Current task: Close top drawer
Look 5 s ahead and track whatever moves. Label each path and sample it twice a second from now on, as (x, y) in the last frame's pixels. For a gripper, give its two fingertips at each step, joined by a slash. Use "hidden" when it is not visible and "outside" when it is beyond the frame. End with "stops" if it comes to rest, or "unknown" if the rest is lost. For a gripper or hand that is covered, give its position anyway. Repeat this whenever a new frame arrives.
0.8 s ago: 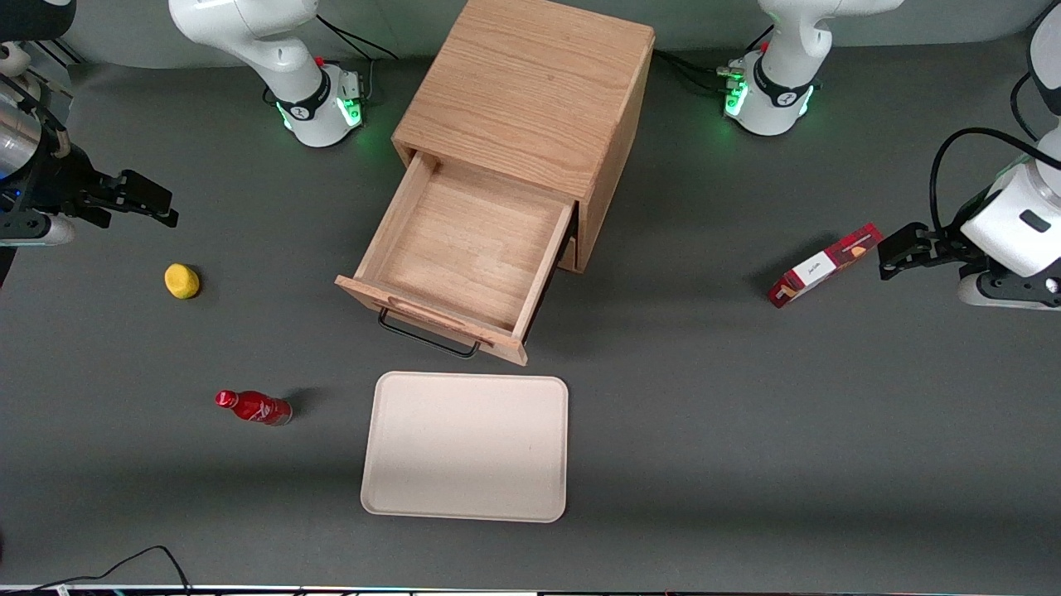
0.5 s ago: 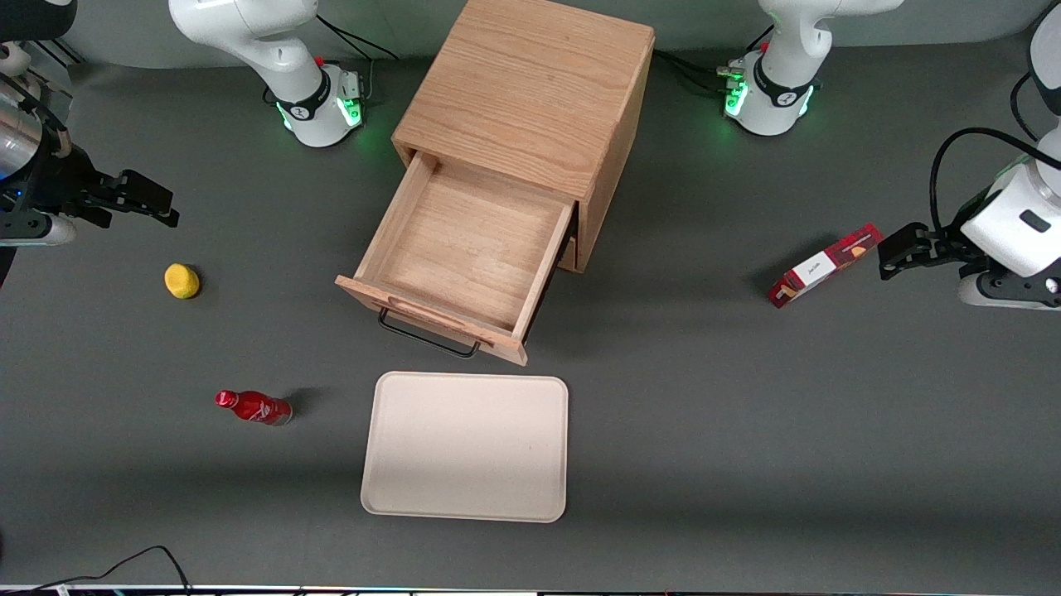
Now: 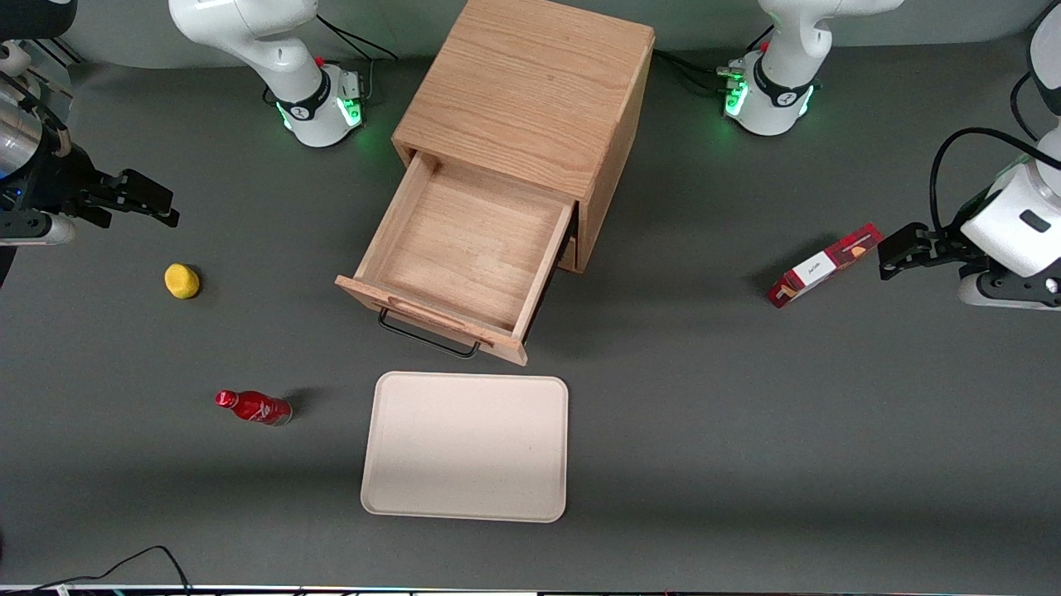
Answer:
gripper: (113, 223)/(175, 222) (106, 243)/(170, 243) (105, 239)/(170, 235) (151, 269)/(218, 250) (261, 320)/(320, 283) (275, 322)/(321, 269) (308, 345)/(343, 287) (347, 375)/(374, 321) (376, 376)/(399, 324) (397, 372)/(417, 323) (409, 370)/(429, 322)

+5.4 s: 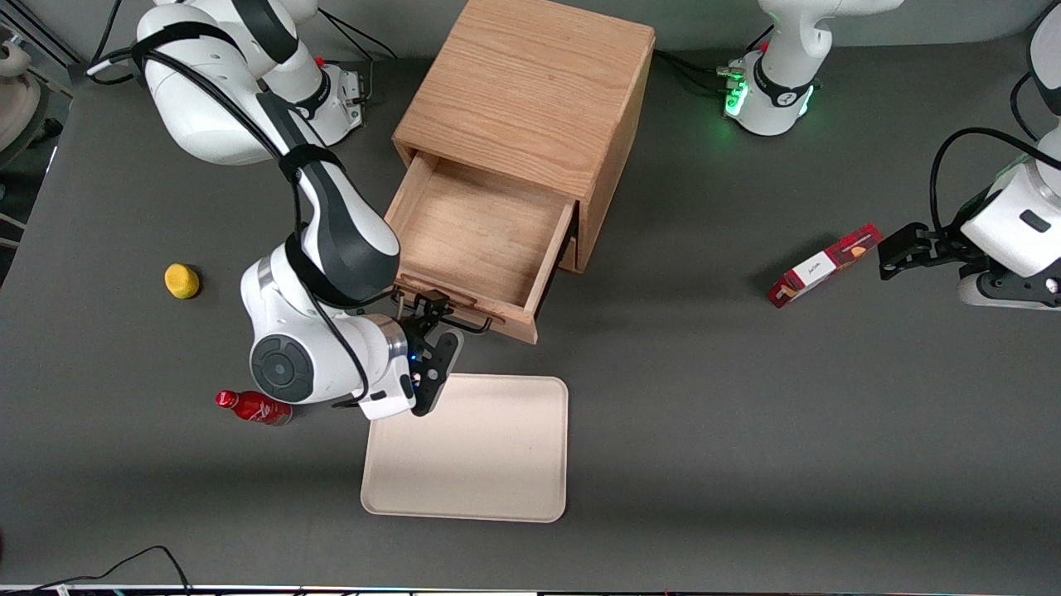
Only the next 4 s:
wooden top drawer: (474, 233) (483, 213) (491, 197) (500, 178) (510, 158) (519, 139) stops
gripper: (427, 358)/(448, 311) (440, 333)/(460, 286) (446, 313)/(467, 267) (453, 289)/(474, 244) (464, 268)/(485, 223) (477, 248)/(498, 202) (477, 246)/(499, 200) (457, 220)/(484, 170) (299, 157)/(362, 127)

